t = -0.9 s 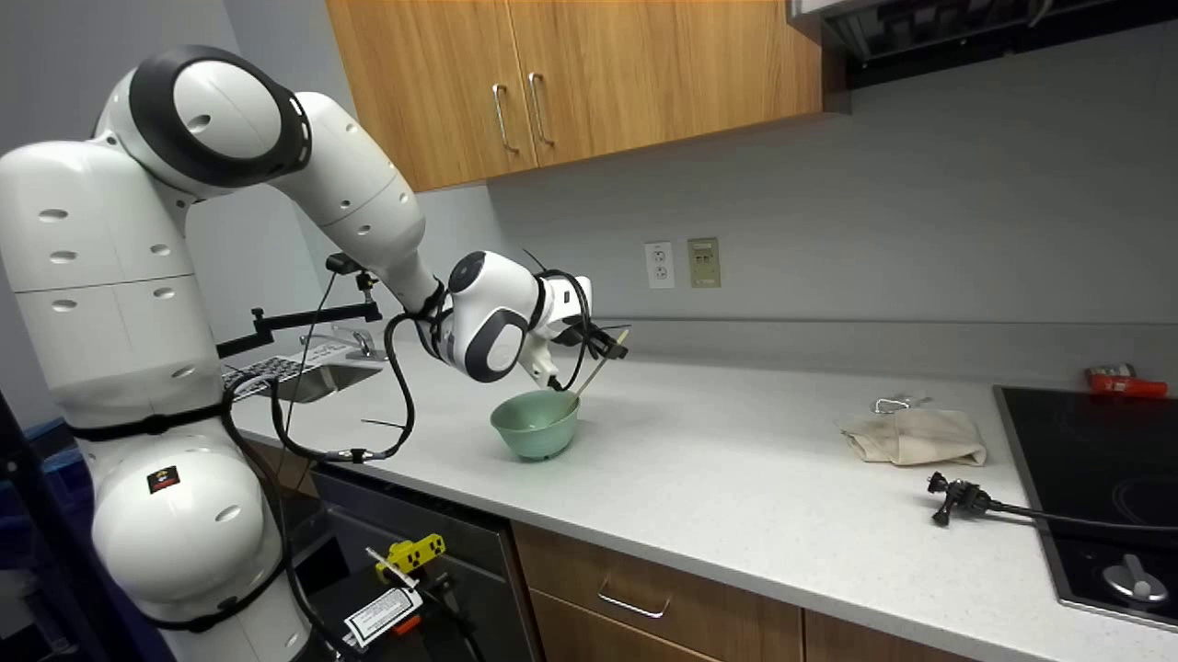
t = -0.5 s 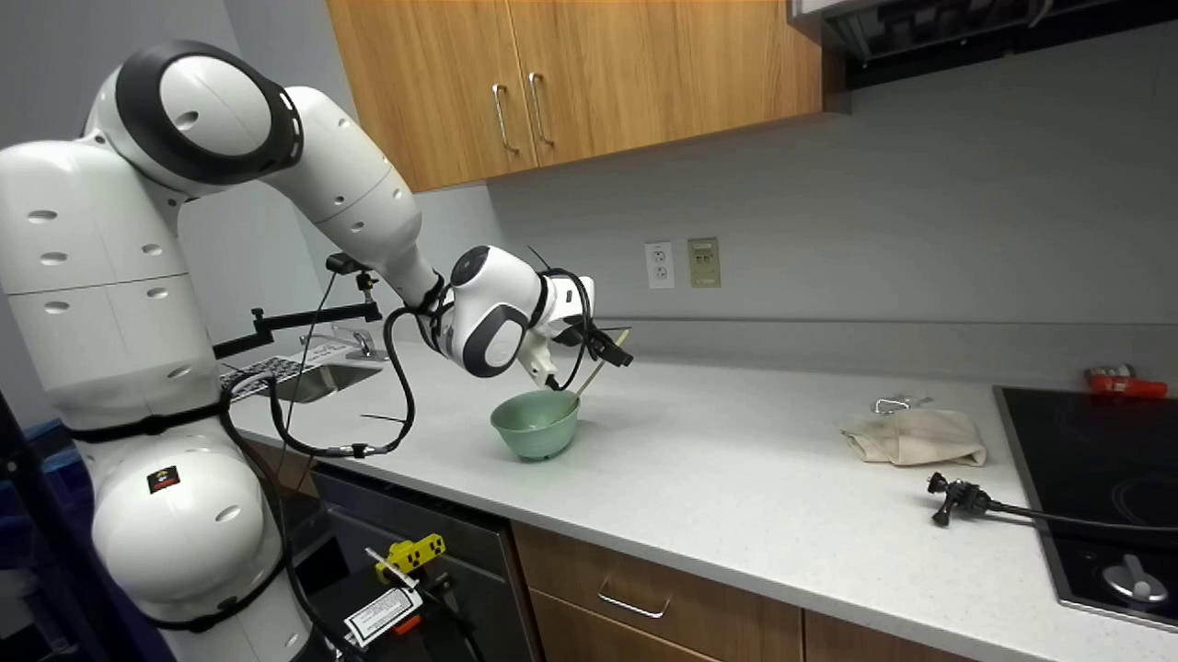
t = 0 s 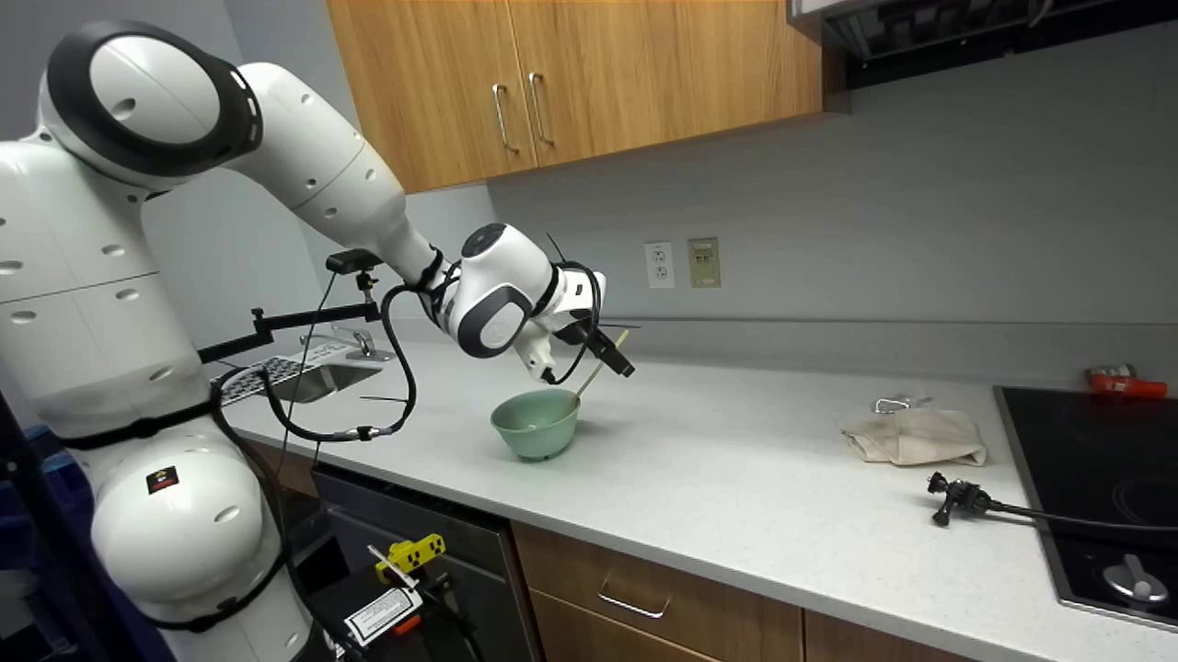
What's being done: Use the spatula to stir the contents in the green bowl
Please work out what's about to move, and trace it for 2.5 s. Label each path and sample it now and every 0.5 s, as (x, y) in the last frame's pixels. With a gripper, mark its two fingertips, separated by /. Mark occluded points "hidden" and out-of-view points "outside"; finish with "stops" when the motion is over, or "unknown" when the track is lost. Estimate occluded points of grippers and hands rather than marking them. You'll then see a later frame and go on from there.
gripper: (628, 371)/(604, 346) (604, 377)/(583, 354) (574, 340)/(553, 321) (565, 333)/(542, 319) stops

